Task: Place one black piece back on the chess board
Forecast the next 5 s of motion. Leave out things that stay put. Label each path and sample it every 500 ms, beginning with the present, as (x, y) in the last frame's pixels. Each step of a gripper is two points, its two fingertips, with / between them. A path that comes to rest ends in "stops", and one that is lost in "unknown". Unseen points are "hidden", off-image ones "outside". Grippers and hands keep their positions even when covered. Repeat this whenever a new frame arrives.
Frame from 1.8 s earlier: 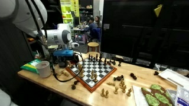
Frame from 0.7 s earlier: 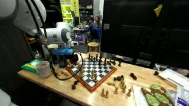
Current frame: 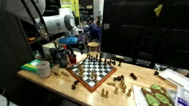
gripper: (82, 55)/(73, 54) (87, 49)/(79, 48) (88, 49)/(79, 49) (97, 47)/(88, 46) (99, 47)/(91, 45) (100, 47)/(92, 45) (108, 49)/(100, 47) (112, 51)/(105, 48) (113, 52)/(106, 49) (115, 55)/(108, 51) (115, 58)/(109, 54)

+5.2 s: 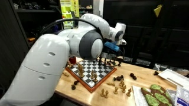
black chess piece: (114, 59) (114, 59) (114, 59) (114, 59) (114, 59) (114, 59) (114, 59) (114, 59) (113, 59) (112, 57) (111, 55)
gripper: (115, 58)/(109, 55) (116, 59)/(110, 55) (116, 60)/(109, 56) (116, 60)/(110, 56) (117, 59)/(110, 56) (117, 59)/(110, 56) (116, 59)/(111, 57) (114, 59)/(112, 58) (114, 59)/(112, 58) (114, 56)/(111, 55) (113, 53)/(111, 52)

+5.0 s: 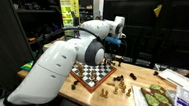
black chess piece: (111, 55) (110, 56) (109, 59) (108, 60) (108, 61) stops
gripper: (113, 53)/(111, 52) (112, 54)/(110, 53) (111, 58)/(109, 57) (109, 61)/(107, 59) stops

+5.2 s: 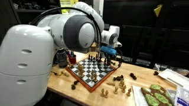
gripper: (110, 62)/(108, 61) (109, 63)/(107, 62) (109, 63)/(107, 62) (109, 63)/(107, 62) (109, 63)/(107, 62) (109, 63)/(107, 62) (110, 63)/(106, 61) (112, 63)/(105, 60) (112, 63)/(105, 59) (113, 62)/(105, 59) (114, 62)/(107, 59)

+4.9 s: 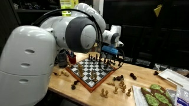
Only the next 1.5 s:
gripper: (114, 62)/(107, 59) (115, 60)/(108, 57) (114, 58)/(106, 55) (112, 58)/(104, 55)

